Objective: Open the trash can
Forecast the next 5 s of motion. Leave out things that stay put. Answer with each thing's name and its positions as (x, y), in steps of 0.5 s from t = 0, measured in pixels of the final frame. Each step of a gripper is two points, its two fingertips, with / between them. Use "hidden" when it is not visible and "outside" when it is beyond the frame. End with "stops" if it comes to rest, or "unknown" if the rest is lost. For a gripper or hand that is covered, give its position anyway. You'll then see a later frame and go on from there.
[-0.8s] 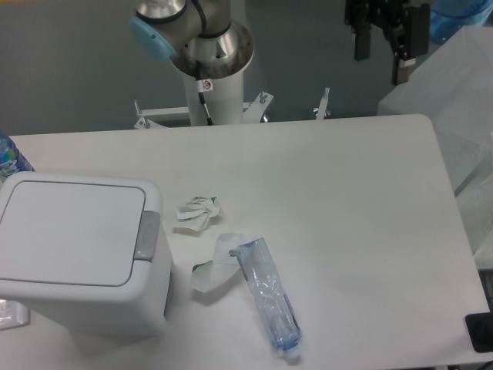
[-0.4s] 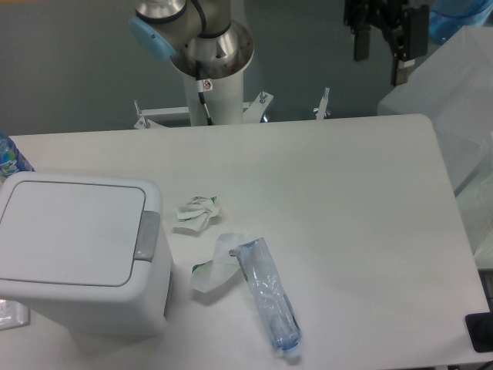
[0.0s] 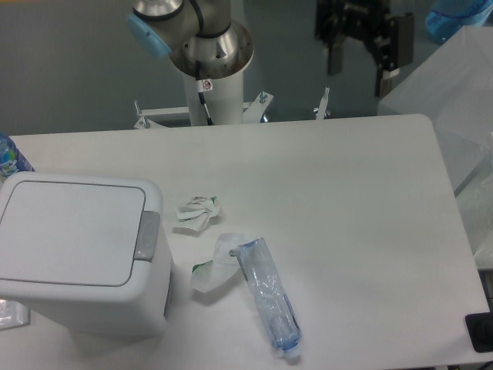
white trash can lid: (70, 232) (70, 232) (70, 232) (70, 232) (70, 232) (70, 232) (70, 232) (70, 232) (44, 217) (14, 201) (11, 216)
gripper: (384, 90)/(339, 70) (336, 138)/(276, 126) (268, 186)/(199, 186) (228, 220)/(162, 223) (220, 221)/(159, 229) (222, 227)/(163, 236) (221, 228)/(163, 236) (222, 228)/(163, 237) (219, 231)/(161, 239) (220, 232)/(161, 240) (220, 229)/(158, 236)

